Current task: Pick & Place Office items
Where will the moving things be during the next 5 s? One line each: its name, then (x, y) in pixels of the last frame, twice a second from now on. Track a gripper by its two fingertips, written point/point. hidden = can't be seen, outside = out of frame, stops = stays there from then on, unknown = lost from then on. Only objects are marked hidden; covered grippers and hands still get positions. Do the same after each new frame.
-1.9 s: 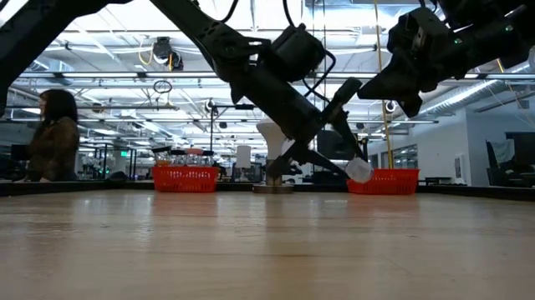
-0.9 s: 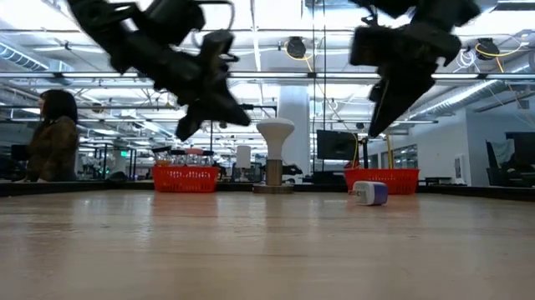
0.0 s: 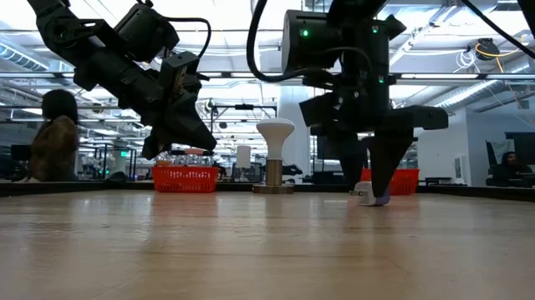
white and purple charger: (372, 193) (350, 168) (347, 164) (363, 182) (366, 189) (365, 190) (365, 190) (365, 161) (364, 143) (362, 169) (361, 180)
robot's left gripper: (215, 147)/(216, 145) (211, 150)/(212, 148) (213, 147)/(214, 144) (217, 141)/(218, 139) (217, 141)/(218, 139) (218, 139)/(219, 136) (217, 139)/(218, 137) (219, 140)/(220, 138) (225, 125)/(226, 123) stops
robot's right gripper: (386, 190)/(364, 187) (372, 179)/(362, 177) (336, 145)/(340, 149) (362, 179)/(367, 181) (362, 179)/(369, 184) (365, 166)/(378, 173) (363, 192)/(374, 194) (348, 152)/(356, 155) (354, 149)/(363, 152) (355, 165)/(365, 167) (352, 170)/(365, 172)

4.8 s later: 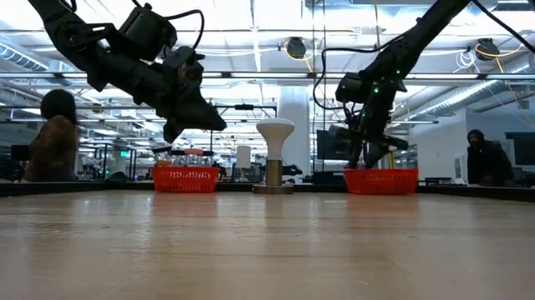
robot's left gripper: (225, 127)/(225, 125) (225, 127)/(226, 125) (219, 88)/(218, 88) (175, 70)/(175, 70) (154, 82)/(154, 82) (139, 78)/(138, 78) (141, 86)/(141, 85) stops
robot's right gripper: (353, 170)/(363, 172) (351, 170)/(366, 172) (340, 130)/(343, 131) (362, 102)/(362, 102) (408, 94)/(408, 95) (412, 96)/(412, 96) (405, 115)/(405, 115) stops

